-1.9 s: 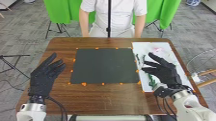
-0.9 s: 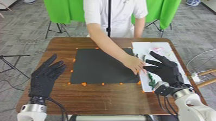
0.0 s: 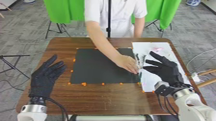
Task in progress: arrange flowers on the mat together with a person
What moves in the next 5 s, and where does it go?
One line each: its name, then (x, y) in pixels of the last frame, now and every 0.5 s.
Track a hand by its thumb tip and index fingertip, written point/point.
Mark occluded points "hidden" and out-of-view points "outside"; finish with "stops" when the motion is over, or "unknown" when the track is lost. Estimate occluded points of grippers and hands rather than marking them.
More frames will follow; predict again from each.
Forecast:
green leafy sprig: (139, 76) (100, 76) (85, 75) (86, 74) stops
branching sprig with buds: hidden hidden hidden hidden hidden (175, 80) (175, 80) (175, 80) (175, 80) (172, 81) (170, 78)
right robot hand: (150, 52)/(145, 61) (150, 53)/(145, 61) (150, 53)/(145, 62) (150, 52)/(145, 61) (155, 51)/(150, 61) (165, 53)/(159, 63) (171, 59)/(167, 69) (179, 71)/(184, 80) (177, 84)/(183, 89) (176, 84)/(180, 89) (175, 81)/(177, 86)
person's hand: (137, 68)/(137, 73) (101, 69)/(99, 74) (88, 69)/(86, 74) (89, 68)/(86, 73) (87, 62)/(85, 67) (88, 42)/(86, 46) outside outside outside outside outside

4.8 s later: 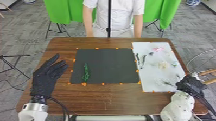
branching sprig with buds: (171, 82) (169, 71) (128, 53) (120, 59) (112, 66) (104, 72) stops
left robot hand: (58, 54)/(65, 61) (57, 53)/(64, 60) (56, 48)/(62, 56) (56, 46)/(63, 54) (57, 44)/(64, 52) (57, 42)/(65, 50) (57, 43)/(64, 51) (54, 45)/(61, 53) (49, 47)/(58, 55) (49, 49)/(57, 56) (51, 51)/(59, 58)
right robot hand: (176, 84)/(178, 88) (174, 76)/(175, 82) (132, 53)/(135, 57) (122, 59)/(125, 63) (112, 64)/(115, 68) (102, 70)/(104, 74) (99, 69)/(104, 72) (111, 59)/(113, 63) (137, 53)/(135, 60) (149, 53)/(145, 61) (151, 51)/(145, 59)

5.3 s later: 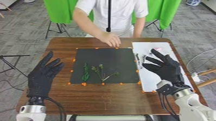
dark forked sprig: (140, 61) (140, 61) (129, 67) (120, 72) (120, 72) (120, 72) (120, 72) (120, 72) (120, 72) (120, 72) hidden
small white flower: hidden hidden hidden hidden (153, 64) (153, 64) (153, 64) (153, 64) (151, 63) (149, 59) (97, 62)
left robot hand: (52, 52)/(60, 59) (53, 52)/(61, 59) (53, 52)/(61, 59) (53, 51)/(61, 59) (53, 51)/(61, 59) (53, 52)/(61, 59) (54, 52)/(61, 59) (54, 51)/(62, 58) (54, 50)/(61, 57) (52, 48)/(60, 55) (51, 40)/(61, 49)
right robot hand: (152, 50)/(145, 58) (150, 53)/(145, 61) (148, 54)/(144, 62) (148, 54)/(144, 62) (155, 56)/(151, 66) (156, 60)/(158, 67) (151, 66)/(156, 69) (148, 68)/(153, 70) (148, 66)/(151, 69) (146, 64)/(150, 67) (97, 60)/(100, 64)
person's hand: (120, 42)/(118, 46) (133, 51)/(132, 54) (128, 60)/(127, 63) (121, 65)/(120, 69) (103, 35)/(101, 38) outside outside outside outside outside outside

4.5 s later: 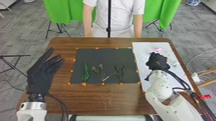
small white flower: (149, 59) (97, 62) (77, 68) (78, 73) (79, 77) stops
left robot hand: (52, 48)/(60, 55) (51, 40)/(61, 49) (53, 28)/(64, 38) (56, 28)/(67, 39) (58, 29)/(69, 39) (52, 33)/(63, 43) (53, 44)/(61, 53) (53, 47)/(61, 55) (54, 50)/(62, 57) (54, 51)/(63, 58) (55, 51)/(63, 58)
right robot hand: (146, 64)/(150, 67) (97, 60)/(100, 64) (76, 66)/(80, 70) (76, 68)/(80, 71) (75, 69)/(80, 71) (76, 58)/(79, 62) (112, 44)/(114, 51) (123, 46)/(121, 54) (131, 50)/(127, 58) (134, 54)/(130, 64) (136, 56)/(131, 66)
person's hand: outside outside outside outside outside outside outside outside (93, 32)/(92, 35) (125, 41)/(124, 46) (156, 58)/(157, 62)

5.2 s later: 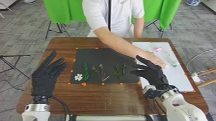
large cream flower: (164, 65) (130, 51) (95, 58) (86, 60) stops
pale blue flower with leaf: (175, 64) (175, 64) (175, 64) (175, 64) (175, 64) hidden (175, 64) (175, 64) (173, 63) (169, 63) hidden
right robot hand: (136, 56)/(132, 66) (137, 57)/(132, 66) (137, 58)/(132, 66) (137, 58)/(132, 67) (141, 58)/(137, 67) (161, 54)/(157, 65) (173, 59)/(179, 67) (172, 63)/(177, 67) (171, 65)/(175, 68) (168, 64)/(172, 67) (164, 63)/(168, 66)
person's hand: (163, 63)/(165, 67) (130, 50)/(131, 54) (94, 55)/(94, 59) (88, 47)/(87, 51) (90, 33)/(89, 36) outside outside outside outside outside outside

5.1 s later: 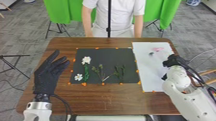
pale blue flower with leaf: hidden hidden hidden (102, 53) (93, 61) (93, 63) hidden hidden hidden hidden hidden
left robot hand: (58, 50)/(66, 57) (58, 50)/(66, 57) (56, 44)/(64, 53) (54, 39)/(64, 48) (57, 35)/(66, 45) (58, 35)/(67, 45) (60, 36)/(68, 45) (61, 37)/(69, 46) (59, 38)/(68, 47) (60, 39)/(69, 48) (59, 40)/(67, 49)
right robot hand: (163, 63)/(167, 66) (163, 64)/(167, 67) (131, 57)/(134, 60) (102, 54)/(105, 57) (93, 62)/(97, 65) (92, 64)/(96, 67) (92, 65)/(96, 68) (92, 66)/(97, 68) (92, 67)/(97, 69) (92, 67)/(97, 69) (91, 62)/(96, 65)

